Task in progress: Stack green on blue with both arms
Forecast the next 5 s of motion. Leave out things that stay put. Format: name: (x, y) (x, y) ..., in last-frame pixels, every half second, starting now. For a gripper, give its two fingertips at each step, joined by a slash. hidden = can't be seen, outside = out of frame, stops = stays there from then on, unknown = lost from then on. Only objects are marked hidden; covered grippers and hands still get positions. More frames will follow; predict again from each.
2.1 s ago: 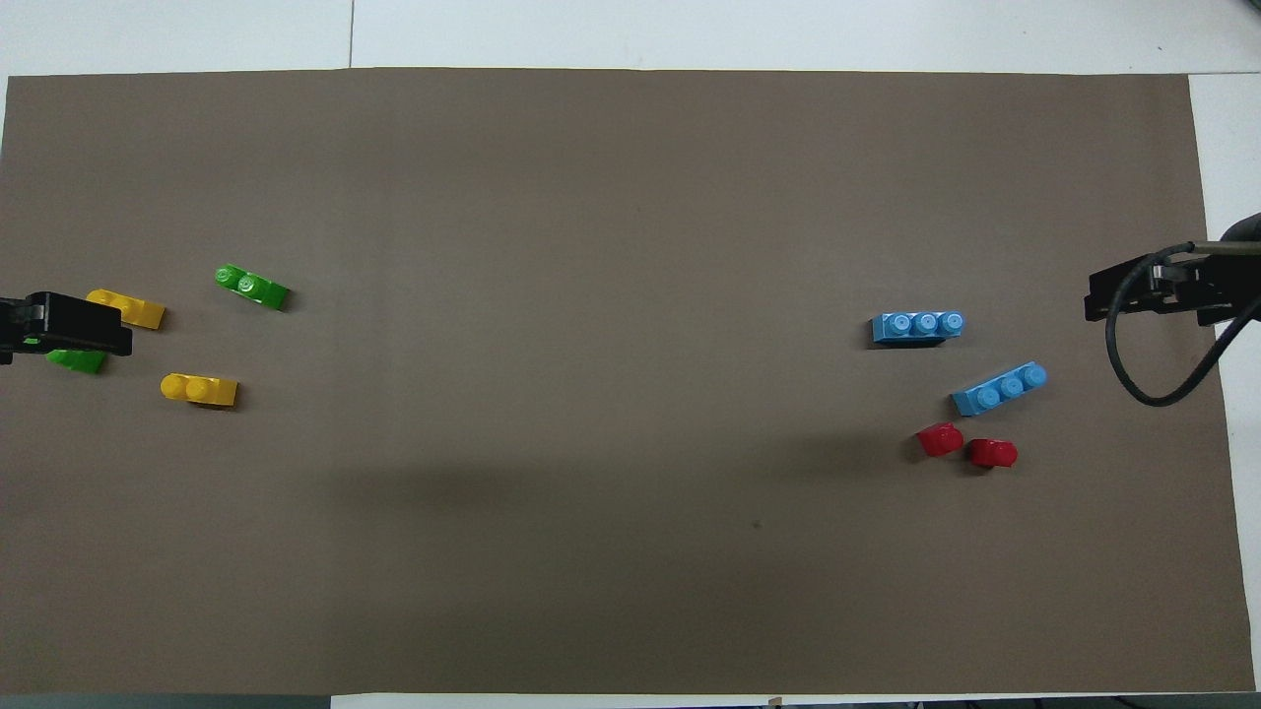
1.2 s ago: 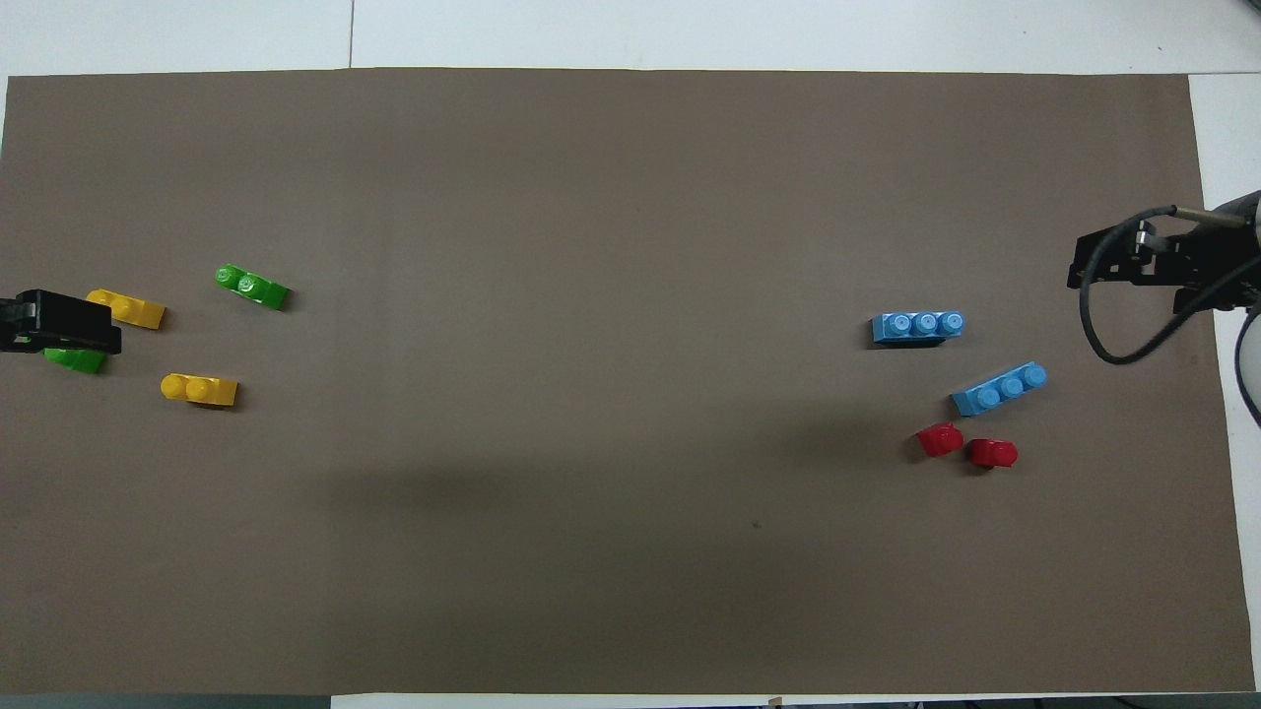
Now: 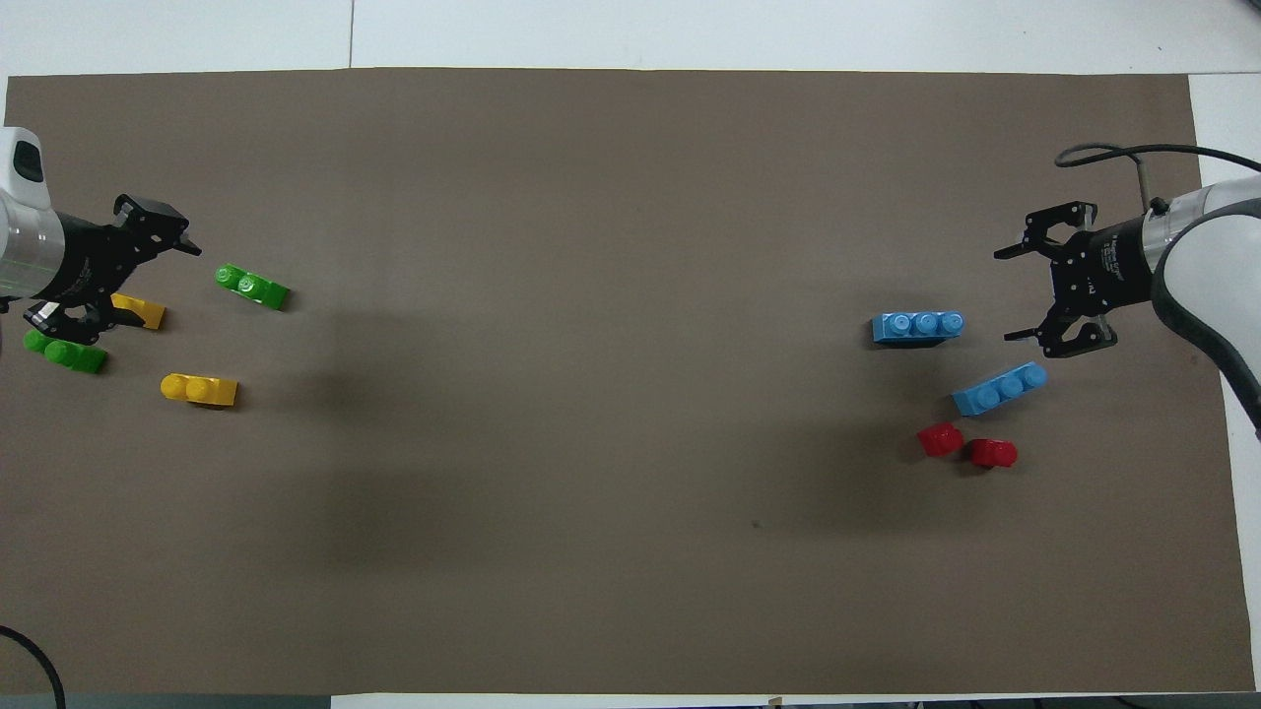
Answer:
green brick: (252, 288) (252, 288) (252, 288) (252, 288) (252, 288) (252, 285) (255, 281) (262, 278) (305, 300) (455, 340) (546, 372)
blue brick: (918, 329) (918, 329) (918, 329) (918, 329) (918, 329) (916, 317) (853, 298) (702, 301) (591, 359) (597, 374) (599, 368)
robot's left gripper: (185, 248)/(132, 314) (204, 235)/(172, 305) (228, 240)/(204, 307) (242, 253)/(221, 318) (242, 254)/(222, 318) (233, 259)/(228, 286) (233, 259)/(228, 284) (247, 256)/(240, 282) (295, 276)/(288, 305) (431, 317)/(428, 347) (524, 353)/(522, 382)
robot's right gripper: (1010, 333)/(1001, 257) (986, 343)/(981, 271) (964, 338)/(961, 270) (955, 346)/(952, 284) (948, 345)/(946, 297) (945, 329)/(944, 304) (891, 294)/(887, 267) (692, 313)/(689, 284) (622, 370)/(621, 344) (628, 382)/(628, 357) (630, 375)/(631, 350)

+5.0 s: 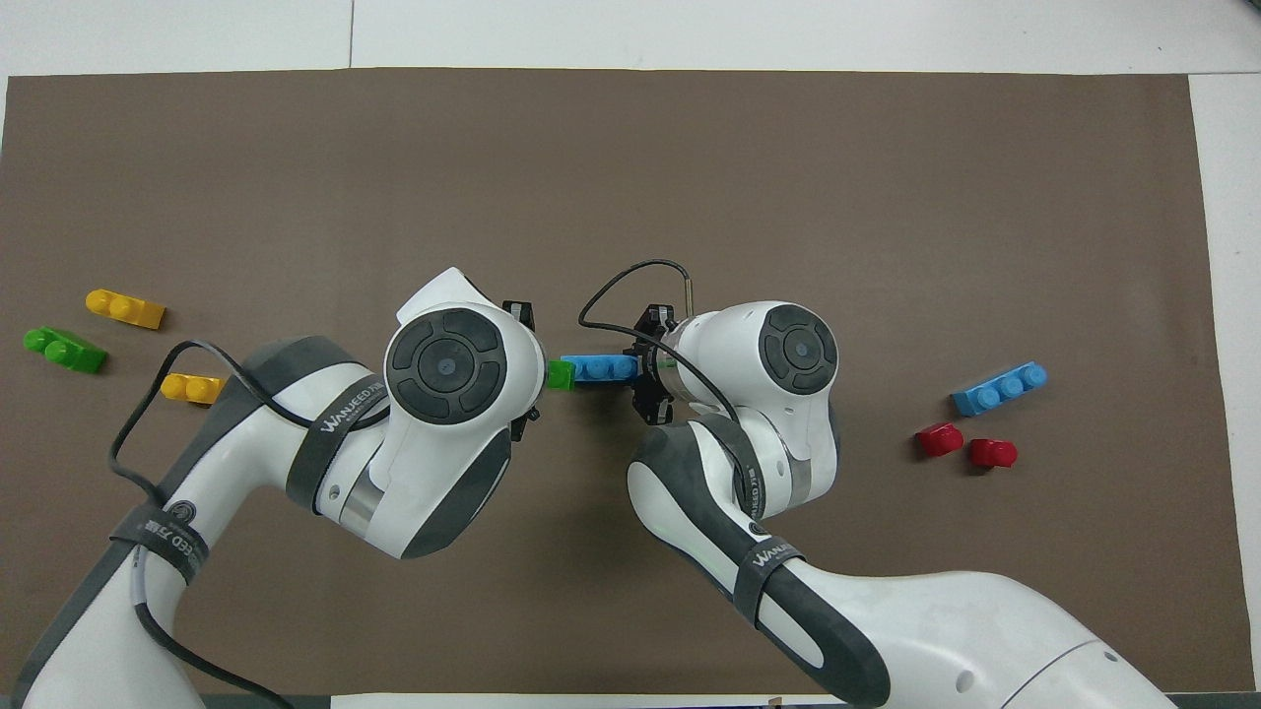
green brick: (546, 372) (573, 369) (582, 364) (586, 359) stops
robot's left gripper: (524, 353)/(521, 382) (552, 347)/(550, 375) (566, 347)/(565, 374) (570, 342)/(569, 369) (559, 319)/(556, 369) (480, 255)/(473, 332) (394, 229)/(378, 304) (304, 213)/(272, 287) (260, 226)/(197, 287) (190, 279)/(95, 314) (150, 330)/(37, 341)
robot's right gripper: (630, 375)/(631, 350) (633, 371)/(634, 346) (633, 371)/(634, 346) (633, 370)/(635, 345) (638, 382)/(641, 336) (652, 388)/(657, 320) (776, 367)/(752, 298) (1001, 368)/(931, 323) (1169, 385)/(1063, 381) (1170, 358)/(1064, 357) (1174, 355)/(1067, 353)

